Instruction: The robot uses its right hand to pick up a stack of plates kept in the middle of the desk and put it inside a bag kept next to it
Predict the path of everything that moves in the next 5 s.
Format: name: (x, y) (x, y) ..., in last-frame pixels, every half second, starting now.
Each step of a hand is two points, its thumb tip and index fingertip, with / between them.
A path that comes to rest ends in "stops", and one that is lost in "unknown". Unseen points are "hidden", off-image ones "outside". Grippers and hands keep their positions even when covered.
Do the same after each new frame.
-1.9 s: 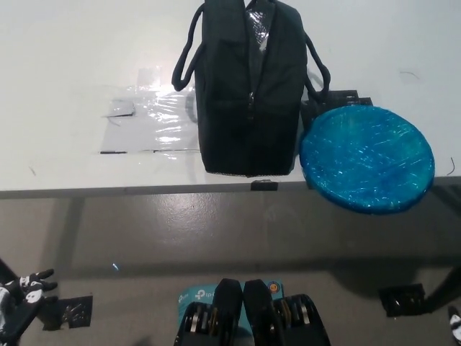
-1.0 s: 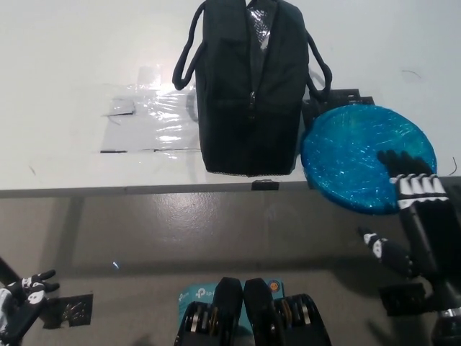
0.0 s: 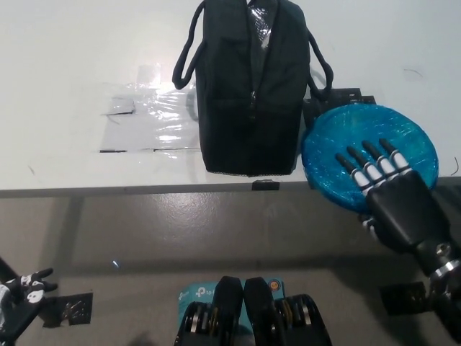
blue plastic-wrapped plate stack: (370, 159) (370, 159) (377, 155) (379, 154) (378, 154) (383, 137) (379, 131) (391, 118) (419, 106) (424, 88) (362, 17)
left robot hand: (57, 286)/(53, 271) (58, 287)/(53, 271) (57, 292)/(53, 277) (60, 293)/(56, 278) (65, 297)/(61, 281) (65, 307)/(62, 291) (64, 306)/(60, 289) (64, 306)/(61, 290) (64, 308)/(61, 291) (65, 310)/(62, 293) (69, 312)/(65, 295)
right robot hand: (358, 214)/(337, 155) (338, 271)/(320, 208) (370, 221)/(356, 161) (370, 219)/(357, 161) (382, 211)/(374, 161) (407, 179)/(398, 140) (401, 168)/(392, 138) (414, 153)/(413, 125) (442, 141)/(445, 115) (450, 117)/(459, 89) (413, 22)/(417, 16)

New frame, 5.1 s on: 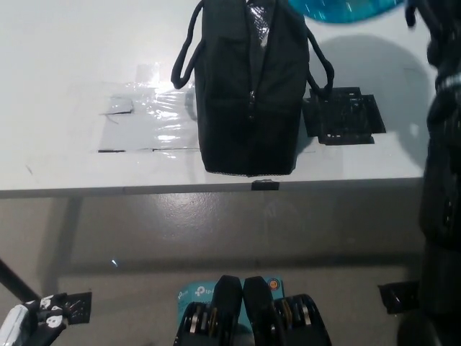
blue plastic-wrapped plate stack: (347, 0) (269, 0) (279, 0) (295, 5) (299, 27) (295, 34) (267, 31) (260, 43) (275, 59) (286, 62) (286, 54)
left robot hand: (70, 312)/(66, 295) (70, 311)/(66, 293) (69, 312)/(65, 294) (68, 318)/(62, 300) (70, 321)/(64, 303) (72, 328)/(67, 309) (75, 333)/(70, 311) (78, 335)/(73, 313) (82, 339)/(72, 320) (83, 341)/(74, 322) (85, 343)/(76, 325)
right robot hand: (405, 0)/(407, 0) (331, 0)/(342, 0) (328, 0)/(339, 0) (339, 0)/(352, 0) (334, 0)/(349, 0) (318, 0)/(337, 0) (268, 0)/(291, 0) (257, 5)/(278, 2) (277, 18)/(292, 8) (302, 18)/(314, 7) (304, 8)/(318, 1)

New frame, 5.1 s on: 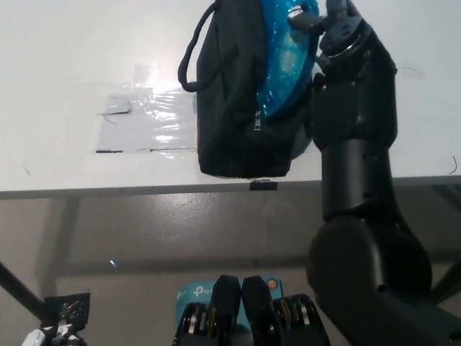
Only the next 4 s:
blue plastic-wrapped plate stack: (285, 53) (277, 61) (276, 68) (280, 70) (272, 59) (277, 61) stops
left robot hand: (85, 344)/(76, 325) (86, 344)/(77, 325) (88, 345)/(82, 327) (89, 345)/(91, 329) (91, 345)/(92, 334) stops
right robot hand: (303, 5)/(318, 0) (284, 17)/(299, 9) (281, 28)/(295, 16) (289, 32)/(301, 17) (264, 0)/(286, 0) outside (362, 83)/(416, 6) (393, 290)/(427, 239) (414, 337)/(424, 319)

